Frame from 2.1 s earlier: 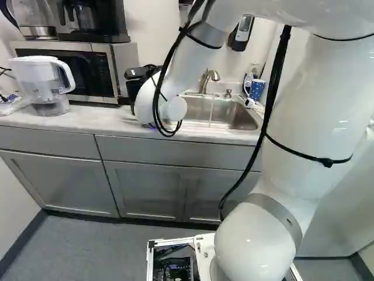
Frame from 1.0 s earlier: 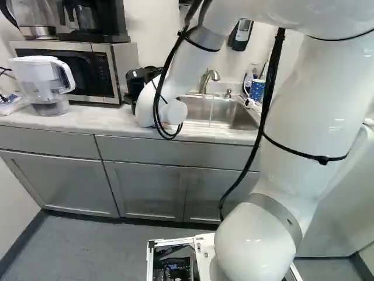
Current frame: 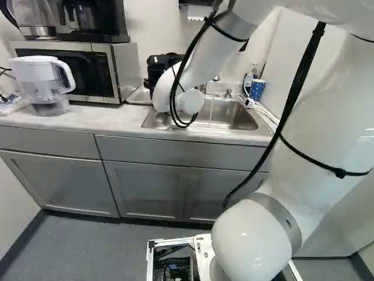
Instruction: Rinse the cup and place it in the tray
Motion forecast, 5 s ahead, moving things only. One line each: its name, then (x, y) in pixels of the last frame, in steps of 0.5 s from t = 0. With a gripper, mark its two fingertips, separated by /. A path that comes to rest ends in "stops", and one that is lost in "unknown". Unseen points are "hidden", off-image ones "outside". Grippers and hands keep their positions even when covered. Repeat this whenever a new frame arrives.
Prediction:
dark blue cup: (157, 83) (167, 79) (176, 80) (184, 85) (193, 91) (201, 95) (208, 98) (212, 98) stops
robot gripper: (150, 84)/(164, 84) (160, 81)/(174, 81) (169, 82)/(183, 82) (177, 87)/(192, 87) (186, 91)/(200, 92) (194, 96)/(208, 96) (202, 98)/(216, 99) (205, 99)/(219, 100) stops

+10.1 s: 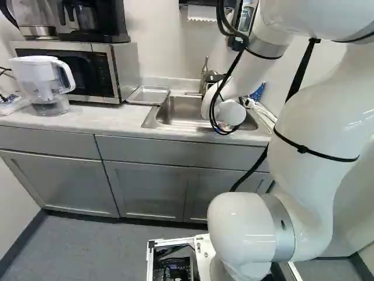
dark blue cup: (212, 98) (212, 98) (211, 98) (206, 98) (199, 96) (191, 91) (183, 86) (178, 84) (176, 83) stops
robot gripper: (205, 99)/(219, 100) (205, 99)/(219, 100) (205, 99)/(219, 100) (200, 99)/(214, 100) (192, 97)/(206, 97) (184, 92)/(198, 93) (176, 87)/(190, 88) (172, 85)/(186, 85) (170, 83)/(184, 84) (170, 79)/(183, 85) (172, 77)/(181, 87)

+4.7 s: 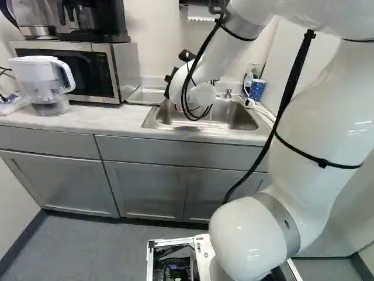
robot gripper: (171, 78)/(182, 86) (172, 76)/(180, 87) (174, 75)/(179, 88) (176, 75)/(177, 89) (177, 75)/(175, 89) (179, 75)/(174, 89) (180, 76)/(172, 88) (181, 76)/(172, 88) (180, 76)/(173, 88) (179, 75)/(174, 89) (177, 75)/(175, 89)

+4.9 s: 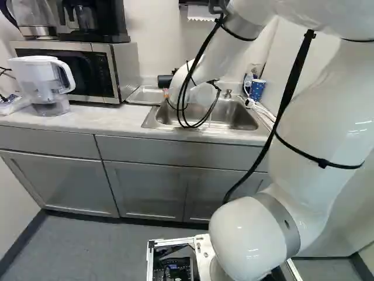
dark blue cup: (174, 81) (174, 81) (174, 81) (175, 81) (175, 81) (175, 82) (175, 82) (172, 82) (164, 81) (157, 82) (154, 85)
robot gripper: (178, 75)/(175, 89) (176, 75)/(176, 89) (174, 76)/(178, 88) (172, 77)/(180, 87) (171, 78)/(182, 86) (170, 80)/(182, 85) (169, 82)/(183, 84) (166, 83)/(180, 83) (157, 82)/(171, 82) (151, 83)/(165, 83) (147, 86)/(161, 86)

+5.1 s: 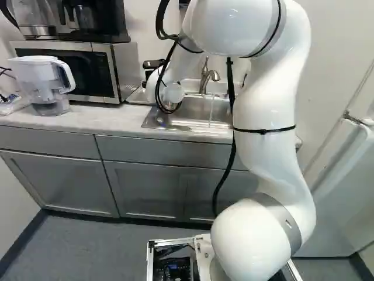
robot gripper: (146, 87)/(160, 87) (145, 87)/(161, 87) (143, 86)/(163, 86) (142, 83)/(164, 84) (142, 79)/(164, 79) (144, 73)/(166, 74) (149, 68)/(170, 69) (153, 63)/(174, 64) (161, 57)/(182, 58) (170, 51)/(191, 53) (176, 49)/(196, 51)

